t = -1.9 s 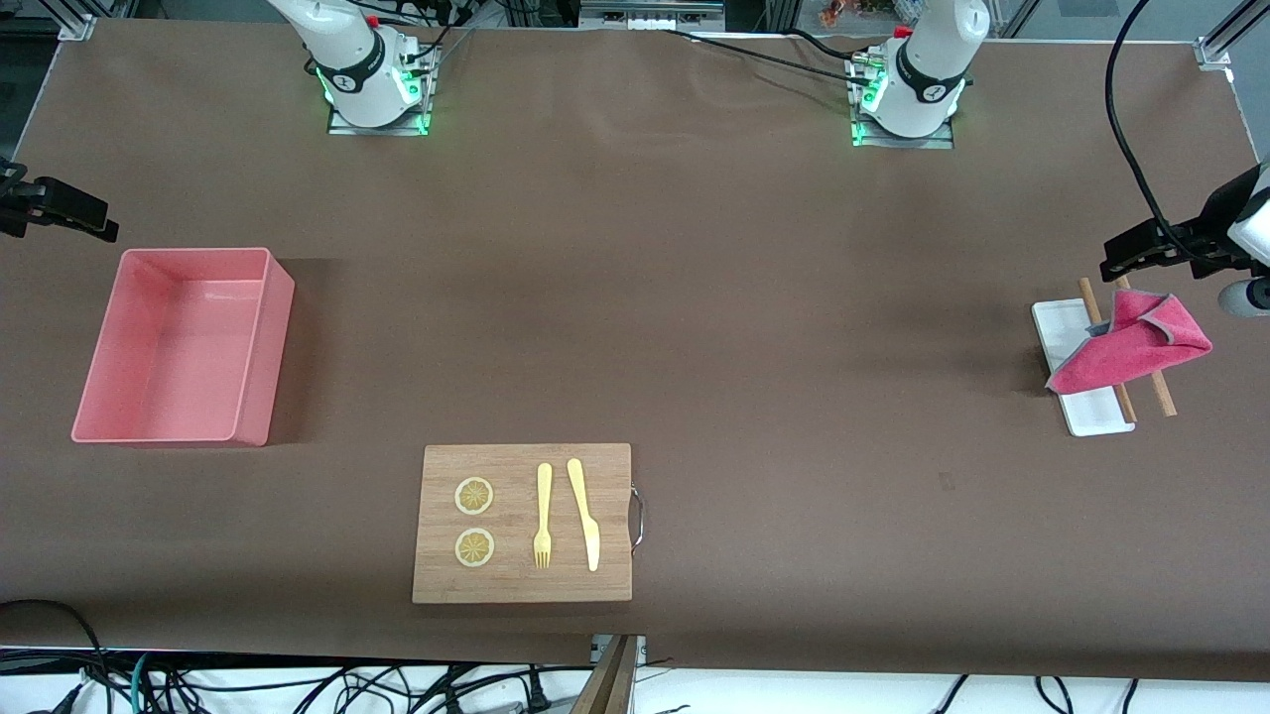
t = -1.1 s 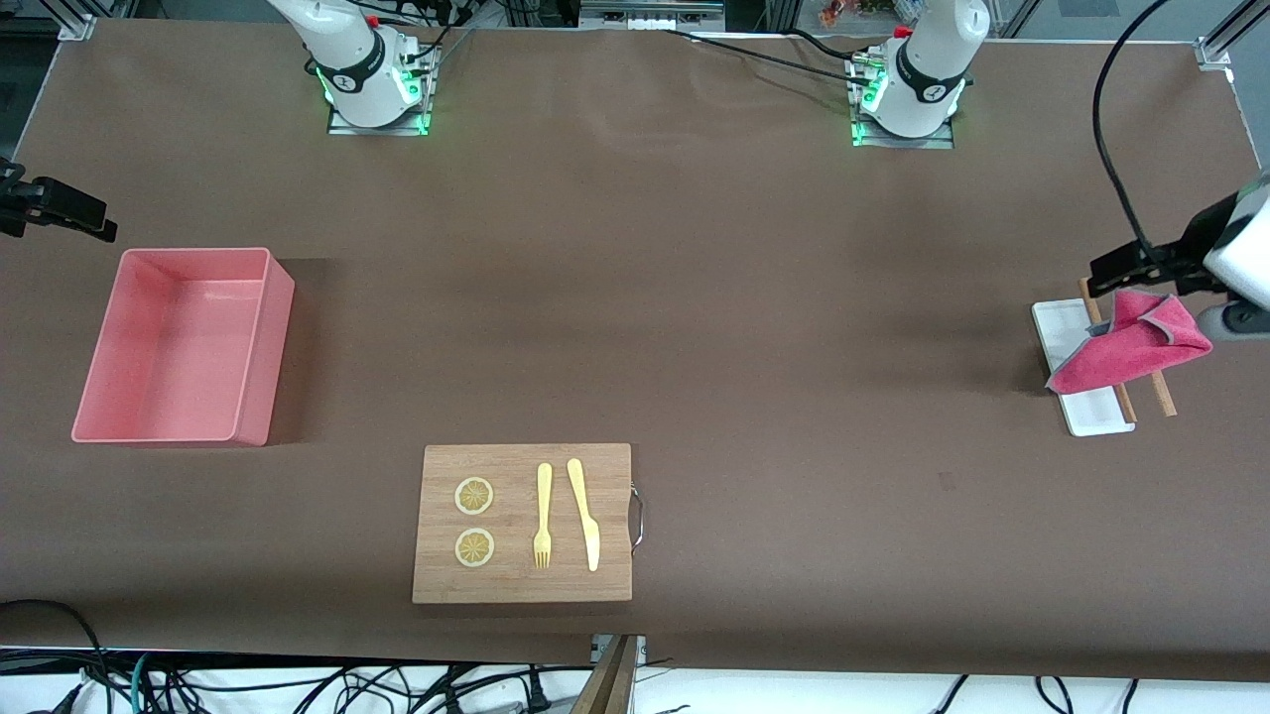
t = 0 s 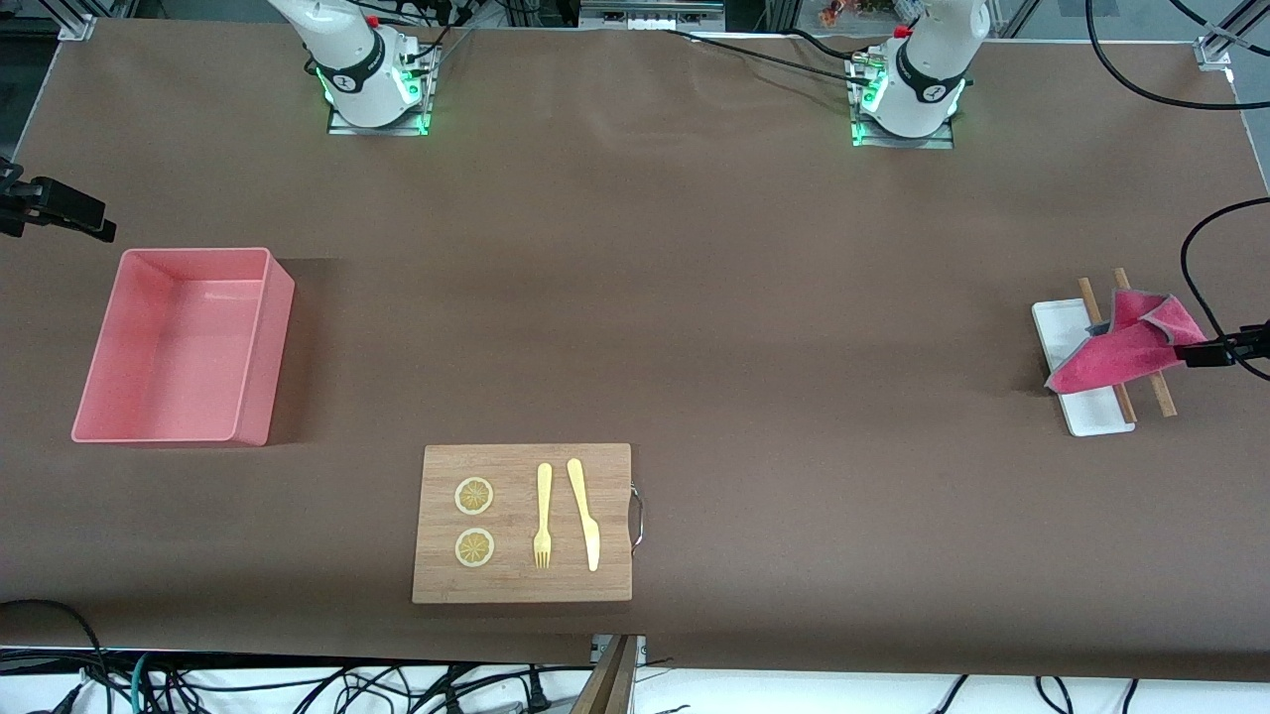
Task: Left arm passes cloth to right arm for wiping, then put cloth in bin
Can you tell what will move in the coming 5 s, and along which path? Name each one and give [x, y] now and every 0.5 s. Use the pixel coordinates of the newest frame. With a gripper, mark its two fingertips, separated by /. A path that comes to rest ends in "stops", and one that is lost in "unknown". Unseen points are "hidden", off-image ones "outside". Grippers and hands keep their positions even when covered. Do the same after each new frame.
pink and grey cloth: [1131, 343] [1131, 343] [1130, 344] [1116, 357] [972, 343] [758, 312] [544, 282] [492, 266] [464, 252] [444, 244] [448, 251]
robot's left gripper: [1177, 355]/[1239, 337] [1153, 350]/[1205, 332] [1155, 318]/[1163, 315] [1179, 319]/[1180, 319] [1034, 312]/[1035, 312] [707, 269]/[708, 269] [502, 214]/[503, 213] [391, 167]/[392, 166] [376, 154]/[377, 154] [377, 156]/[378, 155] [382, 170]/[382, 169]
robot's right gripper: [23, 229]/[108, 234] [24, 229]/[108, 234] [31, 231]/[114, 236] [86, 254]/[164, 253] [144, 269]/[219, 262] [241, 301]/[307, 305] [352, 296]/[406, 321] [406, 290]/[454, 325] [395, 277]/[444, 313] [361, 244]/[414, 281] [358, 221]/[409, 259]

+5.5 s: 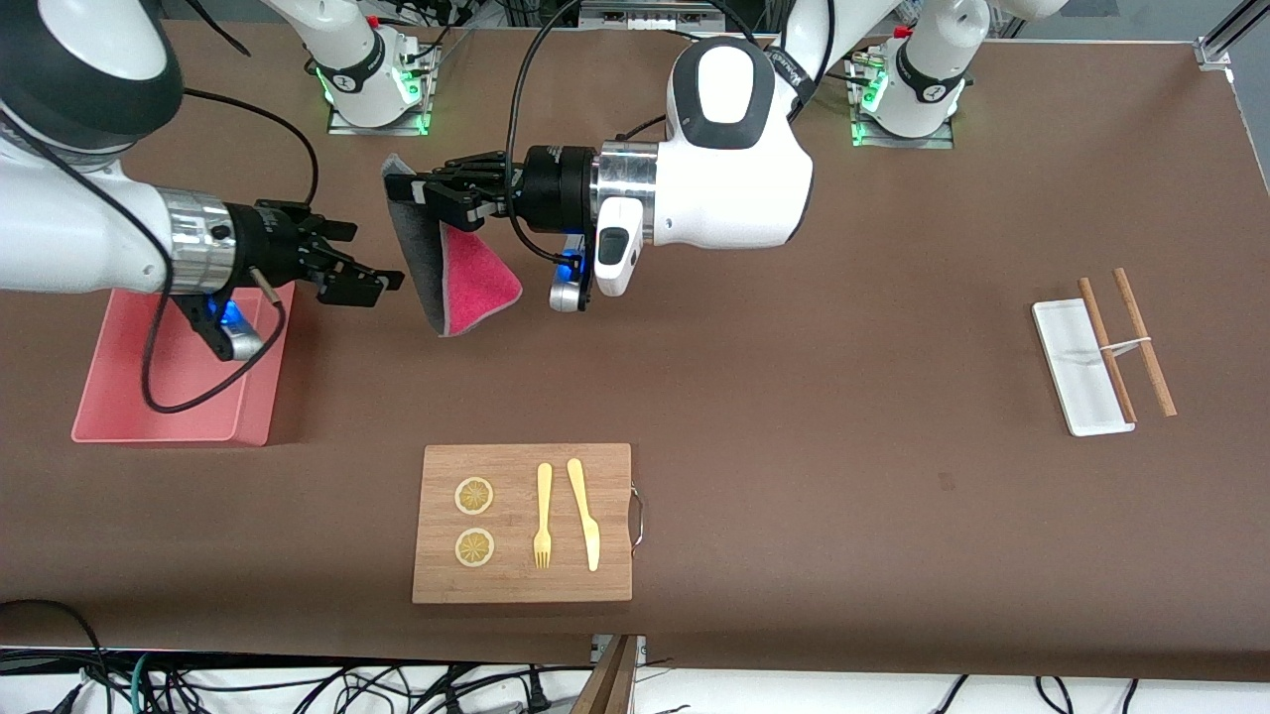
pink and grey cloth: [453, 260] [454, 262] [456, 265] [461, 267] [457, 268] [458, 290] [483, 311] [516, 318] [511, 332] [499, 346] [488, 354]
robot's left gripper: [387, 184]/[388, 184] [388, 187]/[389, 186] [390, 190]/[391, 189] [392, 192]/[392, 191] [394, 195]/[395, 195] [394, 203]/[403, 193] [407, 231]/[437, 192] [538, 280]/[564, 240] [798, 270]/[824, 243] [940, 211]/[1005, 199] [1016, 245]/[1092, 230]
robot's right gripper: [355, 234]/[399, 279] [360, 255]/[398, 302] [391, 260]/[428, 306] [436, 251]/[474, 293] [441, 267]/[450, 278] [444, 273]/[445, 274] [459, 284]/[460, 285] [500, 304]/[501, 305] [546, 314]/[548, 315] [476, 342]/[477, 343] [383, 365]/[384, 365]

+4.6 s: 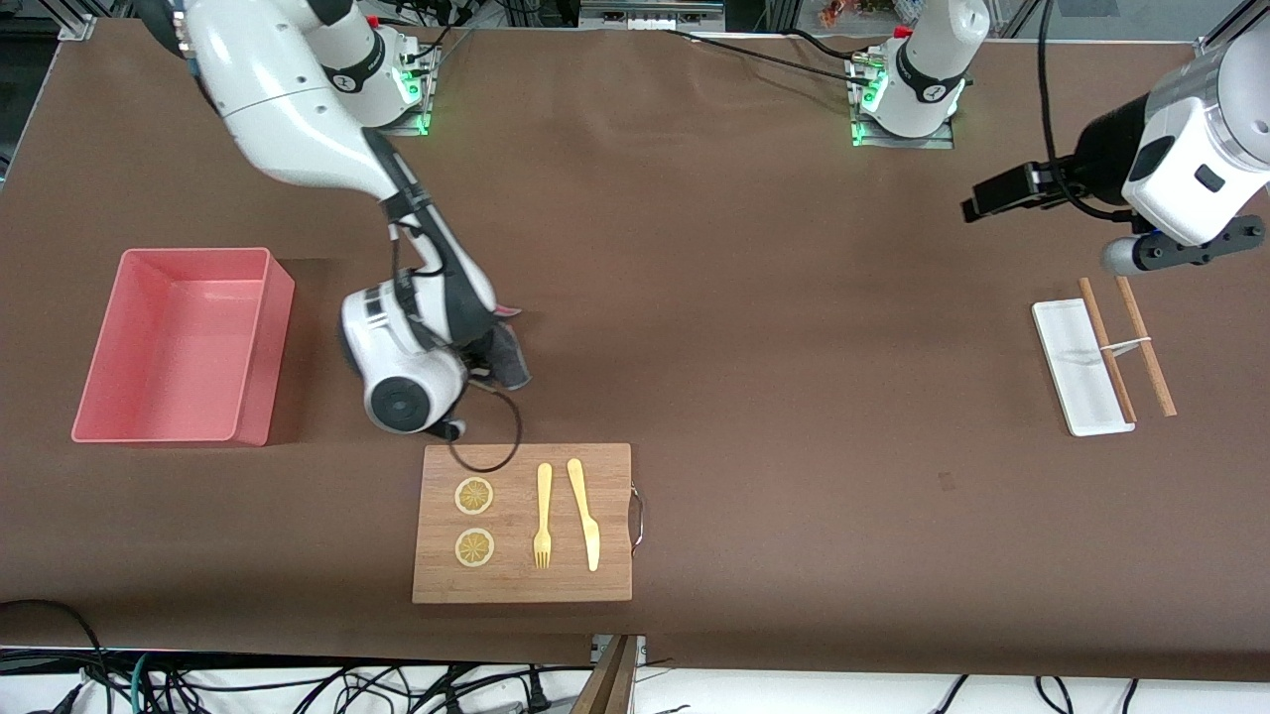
pink and grey cloth: [496, 349] [486, 355] [476, 361] [526, 352] [608, 335] [568, 334] [471, 347] [354, 320] [234, 287] [148, 270] [169, 304]
robot's left gripper: [969, 215]/[1039, 202] [1010, 252]/[1084, 238] [1002, 258]/[1073, 245] [1025, 259]/[1095, 243] [1039, 284]/[1113, 268] [1037, 298]/[1111, 282] [1028, 293]/[1100, 277] [1026, 288]/[1099, 273] [1021, 287]/[1097, 274] stops
robot's right gripper: [456, 350]/[457, 351] [374, 365]/[376, 365] [409, 360]/[410, 361] [502, 353]/[503, 354] [592, 326]/[593, 326] [538, 323]/[539, 323] [433, 345]/[434, 345] [365, 344]/[366, 344] [229, 268]/[231, 268] [94, 254]/[95, 254] [129, 296]/[131, 296]

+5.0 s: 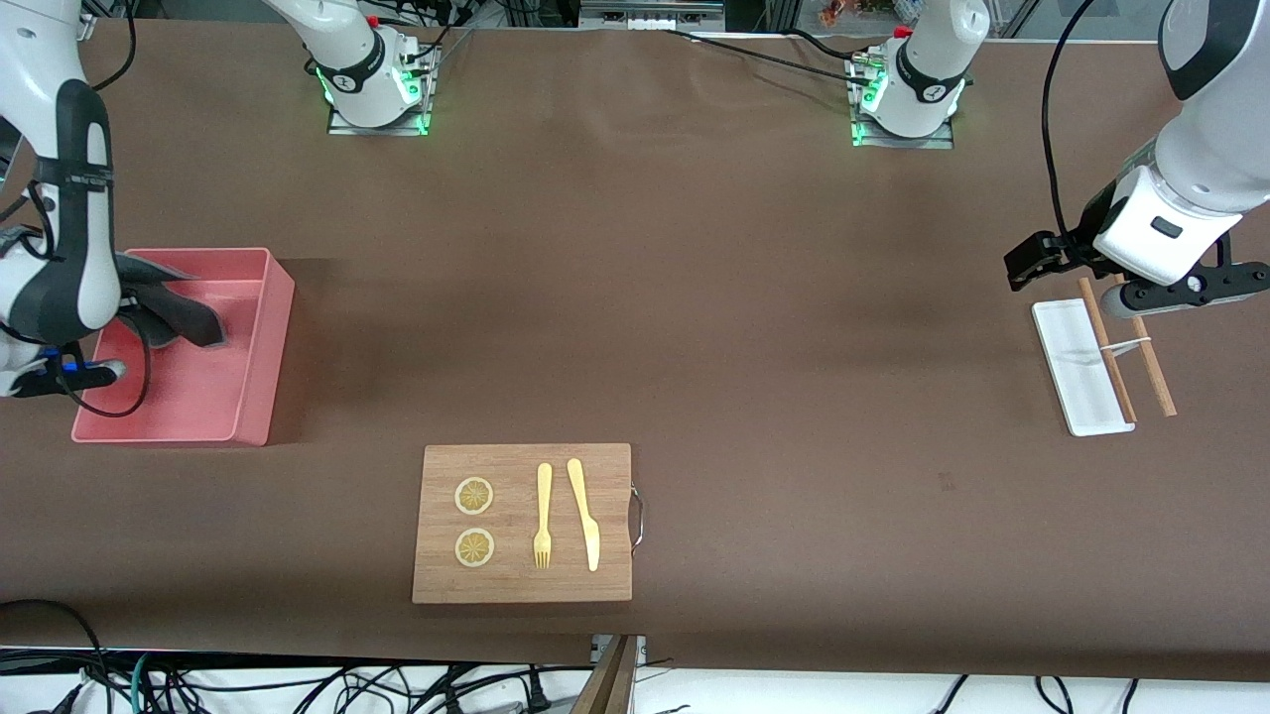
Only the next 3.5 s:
pink and grey cloth: [167, 301] [186, 324] stops
robot's right gripper: [126, 294]/[127, 293] [153, 322]/[166, 320] [116, 340]/[173, 332] [87, 310]/[154, 296] [83, 283]/[156, 259] [94, 232]/[172, 216] [33, 211]/[119, 201] [68, 202]/[155, 201]

